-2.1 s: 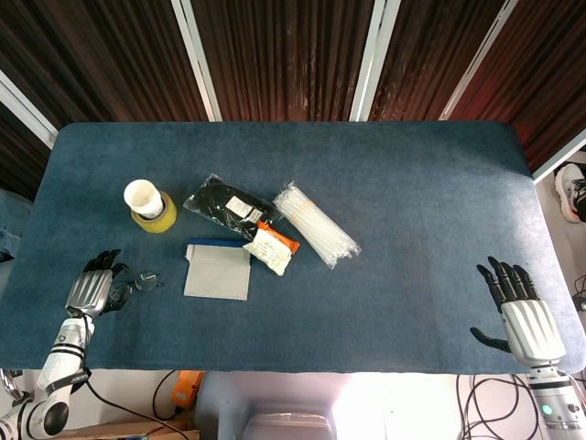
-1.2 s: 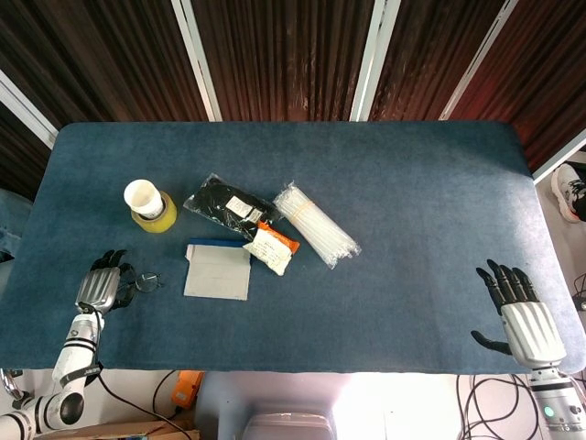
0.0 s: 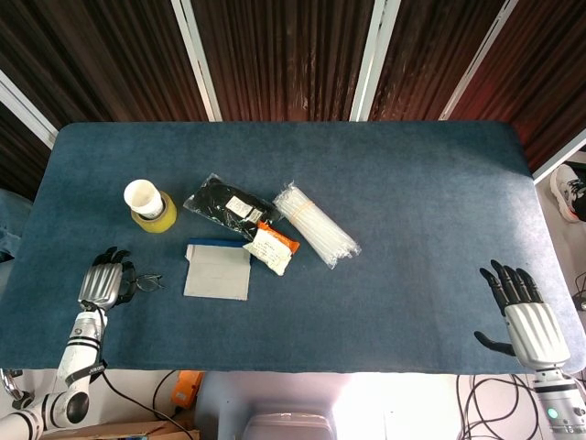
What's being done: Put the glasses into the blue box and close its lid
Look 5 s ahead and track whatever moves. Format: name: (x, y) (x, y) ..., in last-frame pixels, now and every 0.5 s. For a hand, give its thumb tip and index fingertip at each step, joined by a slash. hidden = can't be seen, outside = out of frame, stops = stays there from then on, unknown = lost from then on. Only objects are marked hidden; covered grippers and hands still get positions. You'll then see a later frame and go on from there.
thin-framed glasses: (136, 283) (161, 277) (198, 269) (207, 261) (201, 261) (201, 254) stops
blue glasses box with grey lining: (217, 269) (217, 269) (217, 269) (214, 269) (205, 268) stops
left robot hand: (134, 279)/(134, 269) (159, 274)/(159, 264) (199, 266)/(199, 255) (207, 255)/(208, 245) (202, 254)/(202, 242) (200, 250)/(200, 237) (197, 248)/(197, 231) (197, 260)/(199, 235) (182, 302)/(191, 278) (184, 302)/(193, 275) (185, 300)/(194, 274)
right robot hand: (475, 333)/(480, 269) (475, 333)/(480, 269) (478, 333)/(483, 268) (481, 333)/(487, 268) (482, 334)/(488, 269) (482, 335)/(487, 270) (481, 336)/(487, 271) (479, 338)/(484, 273) (473, 343)/(474, 278) stops

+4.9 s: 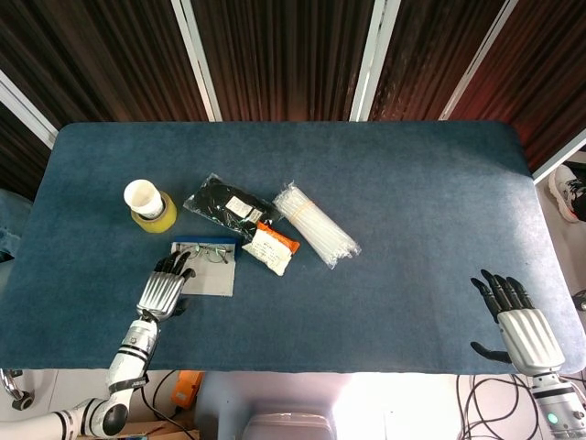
thin-framed glasses: (202, 252) (202, 252) (202, 253) (203, 253) (208, 248) (210, 244) (210, 244) (205, 254) (194, 267) hidden hidden
blue glasses box with grey lining: (203, 266) (203, 266) (202, 267) (202, 267) (208, 261) (210, 253) (210, 250) (205, 260) (194, 272) (190, 271) (188, 264)
left robot hand: (186, 301)/(194, 275) (183, 300)/(193, 272) (181, 300)/(192, 274) (182, 299)/(192, 273) (188, 292)/(196, 272) (194, 278)/(192, 265) (196, 273)/(193, 264) (195, 279)/(192, 268) (182, 286)/(179, 258) (177, 276)/(173, 261) (173, 267)/(169, 251)

